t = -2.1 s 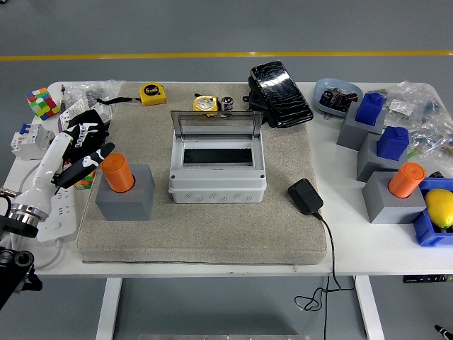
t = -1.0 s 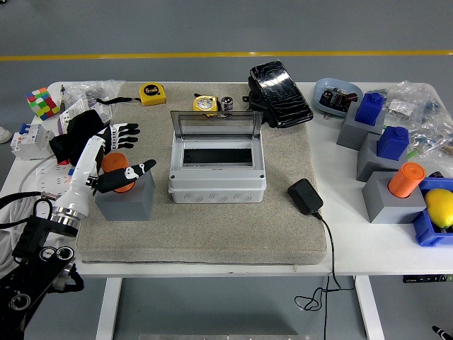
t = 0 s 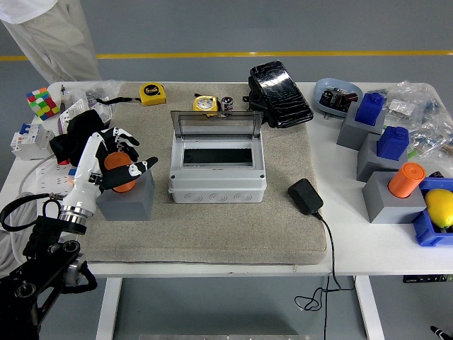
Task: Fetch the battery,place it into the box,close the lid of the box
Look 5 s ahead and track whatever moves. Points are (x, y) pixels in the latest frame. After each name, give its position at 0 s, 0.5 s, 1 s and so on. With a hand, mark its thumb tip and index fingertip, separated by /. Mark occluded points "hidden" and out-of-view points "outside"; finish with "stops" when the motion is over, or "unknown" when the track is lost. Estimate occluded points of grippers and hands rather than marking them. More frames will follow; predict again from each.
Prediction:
orange cylindrical battery: (120, 172) (119, 172) (122, 170) (123, 167) (134, 149) (172, 142) (198, 142) (211, 144) (212, 151) hidden hidden
left robot hand: (156, 159)/(138, 144) (156, 154)/(132, 147) (159, 152)/(135, 148) (161, 149)/(137, 145) (181, 141)/(159, 132) (219, 154)/(205, 138) (239, 159)/(231, 143) (244, 160)/(246, 142) (252, 159)/(256, 135) (260, 150)/(256, 124) (254, 106)/(241, 76)
human hand on the left: outside (151, 54)/(145, 57) (148, 59)/(141, 70) (145, 55)/(142, 61) (154, 57)/(151, 63) (173, 44)/(169, 50) (176, 45)/(173, 52) stops
human hand on the right: outside outside (266, 14)/(271, 22) (323, 45)/(322, 54) (268, 82)/(277, 98) (253, 113)/(257, 135) (251, 124)/(262, 133) (253, 113)/(264, 142) (254, 113)/(264, 142) (253, 123)/(264, 142) (252, 127)/(265, 152)

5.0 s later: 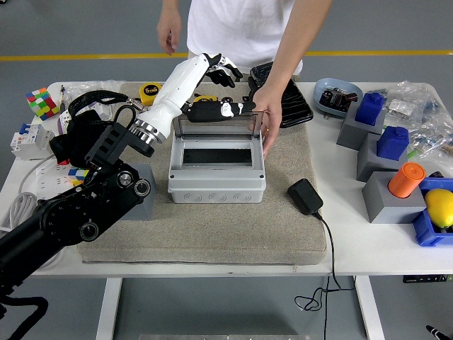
tinted transparent box lid: (217, 125) (217, 125) (217, 132) (216, 146) (215, 153) stops
left robot hand: (254, 106)/(241, 76) (243, 122)/(231, 87) (237, 142)/(227, 110) (232, 147)/(222, 119) (208, 130)/(198, 107) (178, 110)/(166, 91) (161, 104)/(148, 87) (157, 99)/(143, 82) (156, 96)/(142, 80) (152, 95)/(138, 80) (151, 93)/(137, 77)
right robot hand: (435, 339)/(427, 327) (436, 339)/(429, 327) (437, 339)/(430, 327) (437, 339)/(430, 326) (436, 339)/(429, 328) (437, 339)/(431, 328) (440, 339)/(435, 323) (442, 339)/(437, 321) (441, 339)/(436, 320) (439, 339)/(434, 321) (438, 339)/(432, 318)
human hand on the right: (252, 127)/(265, 152) (252, 128)/(265, 153) (251, 128)/(265, 152) (251, 128)/(263, 152) (226, 97)/(236, 115) (202, 67)/(211, 78) outside outside outside outside outside

